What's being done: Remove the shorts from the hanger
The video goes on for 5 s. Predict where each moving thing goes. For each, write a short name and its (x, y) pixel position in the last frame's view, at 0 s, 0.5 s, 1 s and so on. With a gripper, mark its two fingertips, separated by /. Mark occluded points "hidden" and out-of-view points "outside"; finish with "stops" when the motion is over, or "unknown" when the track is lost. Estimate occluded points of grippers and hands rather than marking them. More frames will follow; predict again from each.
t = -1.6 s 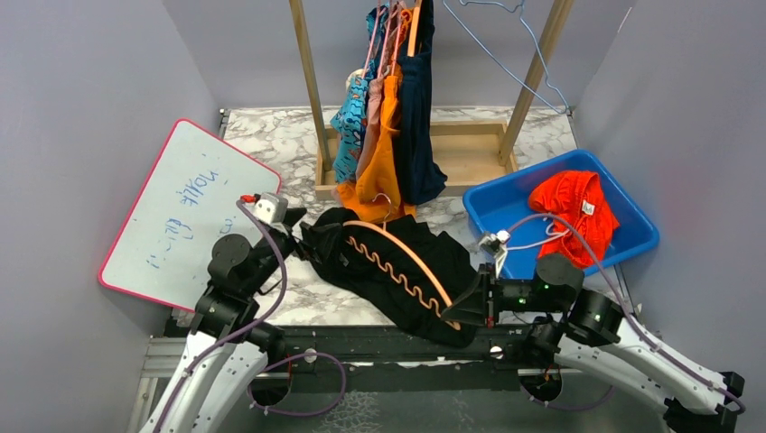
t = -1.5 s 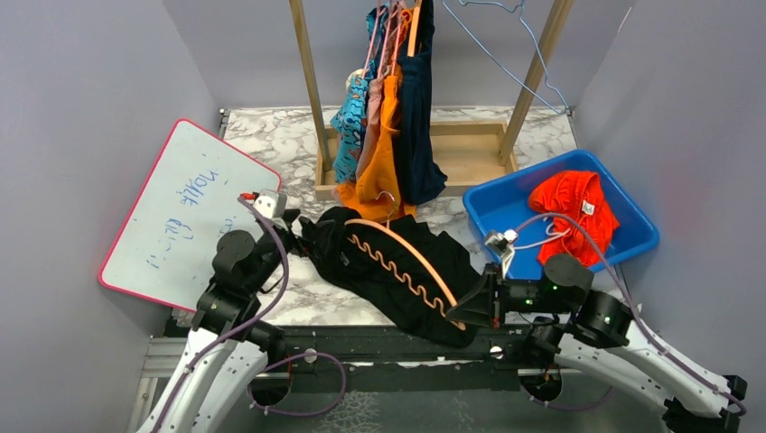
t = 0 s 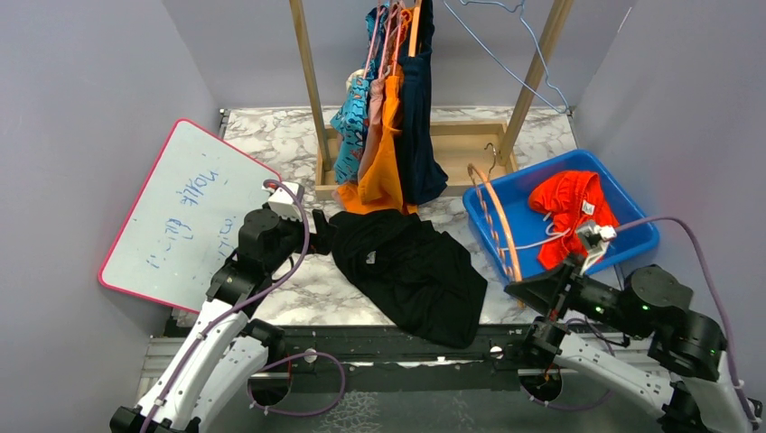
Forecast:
orange hanger with wavy bar: (494, 230) (476, 189) (458, 148) (454, 126) (454, 108) (463, 82) (468, 50) (477, 55) (486, 59) (458, 52) (458, 56)
blue wire hanger: (512, 45) (512, 45) (512, 45) (512, 45) (512, 45) (513, 45) (516, 45) (507, 49) (498, 53) (512, 55) (501, 55)
robot's right gripper: (506, 282)/(507, 282) (452, 229)/(453, 228) (450, 202)/(450, 202) (452, 179)/(453, 179) (453, 168)/(454, 168) (459, 134)/(459, 134) (462, 100)/(462, 100) (467, 104)/(469, 104) (476, 122)/(491, 115) (484, 166)/(502, 160) (458, 234)/(470, 231)

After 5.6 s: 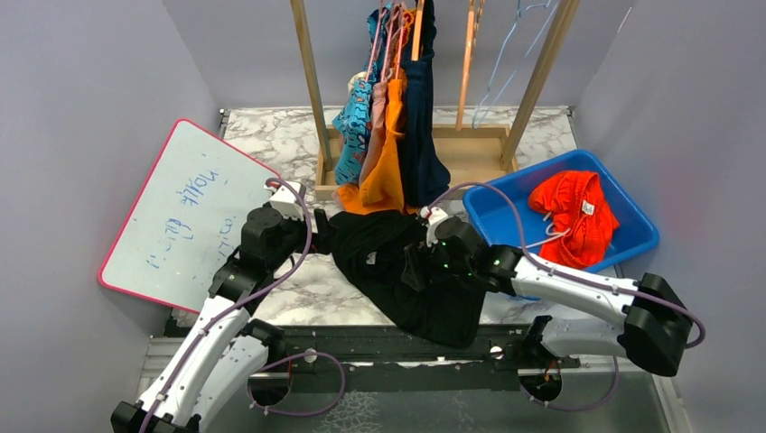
black shorts: (408, 274) (408, 274) (407, 269) (405, 270) (407, 285) (404, 286) (395, 289) (410, 278) (438, 251) (466, 224) (515, 202)
blue wire hanger: (512, 53) (493, 54) (511, 56) (511, 55) (518, 54) (510, 53) (510, 51) (518, 49) (516, 51) stops
robot's right gripper: (404, 275)/(427, 261) (389, 264)/(406, 255) (390, 249)/(391, 248) (398, 236)/(399, 235) (425, 283)/(448, 273) (404, 300)/(433, 285) (398, 298)/(413, 291) (428, 274)/(435, 272) (450, 257)/(456, 255) (477, 223)/(484, 221) (539, 192)/(548, 192)

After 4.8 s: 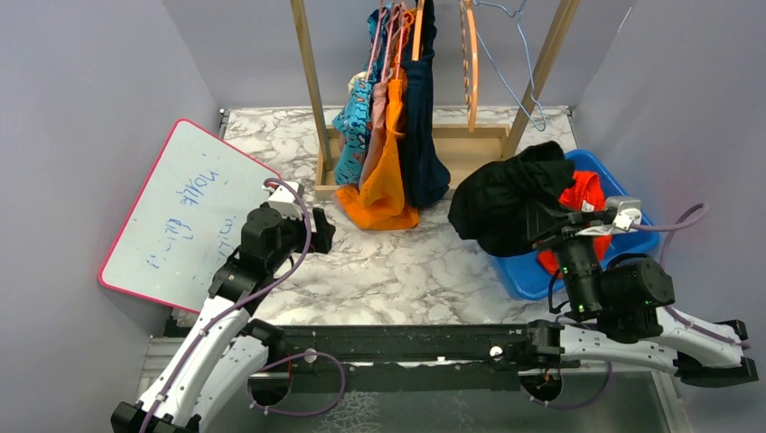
black shorts: (510, 199) (523, 210) (498, 219) (466, 238) (418, 271) (459, 226) (491, 217) (522, 208) (550, 195) (551, 210) (551, 215)
robot's right gripper: (529, 193)/(537, 192) (540, 200)/(549, 202) (524, 208)/(533, 209) (472, 223)/(479, 219) (425, 240)/(431, 235) (486, 200)/(494, 198) (517, 177)/(527, 177) (540, 171)/(549, 172) (578, 172)/(586, 175) (581, 205)/(588, 209) (562, 206)/(590, 226)

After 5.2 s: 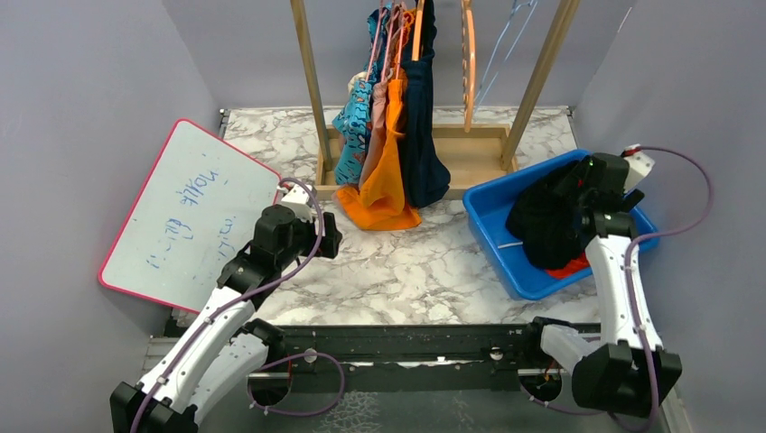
orange hanger with metal hook: (416, 43) (416, 43) (416, 43) (416, 43) (416, 43) (416, 43) (416, 43) (418, 43) (421, 43) (426, 42) (433, 40)
robot's right gripper: (574, 186)/(605, 209) (537, 187)/(553, 197) (542, 188)/(564, 202) (504, 176)/(521, 176) (425, 242)/(436, 231) (395, 221)/(418, 208) (398, 165)/(428, 159) (402, 102)/(430, 100) (416, 94)/(442, 92) (418, 82)/(436, 78) (425, 78)/(444, 74)

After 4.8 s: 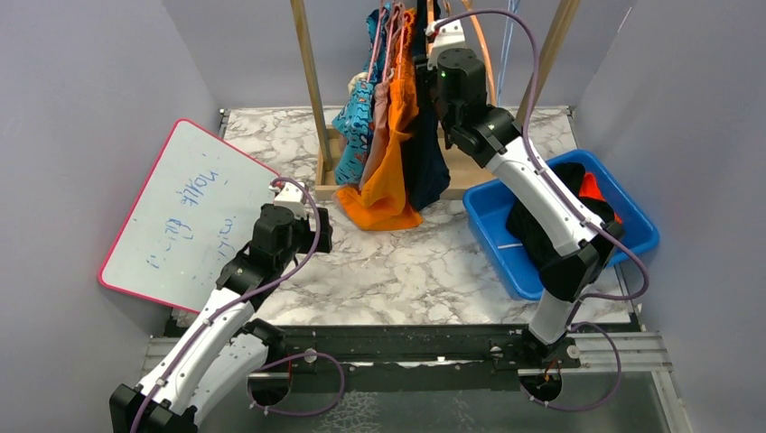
orange hanger with metal hook: (431, 41) (438, 38) (442, 38) (443, 38) (446, 31) (443, 24) (434, 27) (446, 29) (468, 45) (473, 64) (491, 79)
navy shorts: (426, 123) (429, 121) (430, 120) (431, 118) (435, 113) (438, 109) (435, 110) (439, 109) (449, 109) (460, 128) (470, 143)
orange shorts: (387, 151) (388, 148) (388, 148) (388, 148) (389, 147) (390, 145) (390, 145) (390, 145) (390, 145) (384, 141) (372, 141)
robot's right gripper: (423, 79)/(441, 76) (426, 66)/(445, 63) (428, 64)/(447, 61) (429, 56)/(448, 50) (425, 73)/(452, 66) (430, 75)/(439, 73) (432, 70)/(437, 69) (439, 60)/(444, 59) (460, 86)/(466, 85) (471, 119)/(477, 118) (492, 140)/(498, 139)

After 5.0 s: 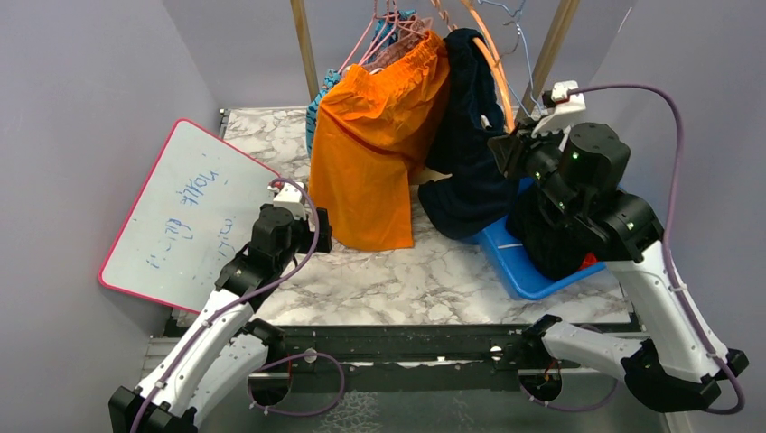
orange hanger with wavy bar: (483, 53) (502, 48) (530, 48) (528, 54) (518, 58) (529, 60) (518, 60) (517, 60) (525, 60) (518, 60) (512, 60)
orange hanger with metal hook: (490, 79) (509, 82) (543, 78) (523, 100) (468, 152) (433, 203) (406, 219) (375, 229) (362, 242) (360, 245) (352, 248)
navy shorts: (469, 142) (480, 151) (499, 159) (494, 174) (471, 201) (447, 236) (423, 263) (414, 278) (409, 282) stops
blue wire hanger: (511, 53) (512, 51) (537, 52) (535, 54) (521, 56) (528, 57) (518, 57) (517, 57) (527, 57) (521, 57) (516, 57)
robot's left gripper: (295, 224)/(331, 227) (295, 224)/(331, 227) (295, 224)/(331, 227) (295, 224)/(331, 228) (291, 222)/(327, 225) (278, 217)/(316, 218) (259, 216)/(297, 212) (318, 216)/(347, 230) (348, 228)/(361, 234) (359, 232)/(360, 232) (351, 238)/(351, 238)
robot's right gripper: (491, 140)/(496, 139) (517, 139)/(523, 139) (538, 139)/(544, 138) (540, 146)/(546, 145) (484, 208)/(488, 206) (478, 243)/(480, 239) (440, 258)/(441, 255) (414, 259)/(415, 257) (401, 275)/(401, 273) (399, 278)/(400, 276) (399, 271)/(407, 254)

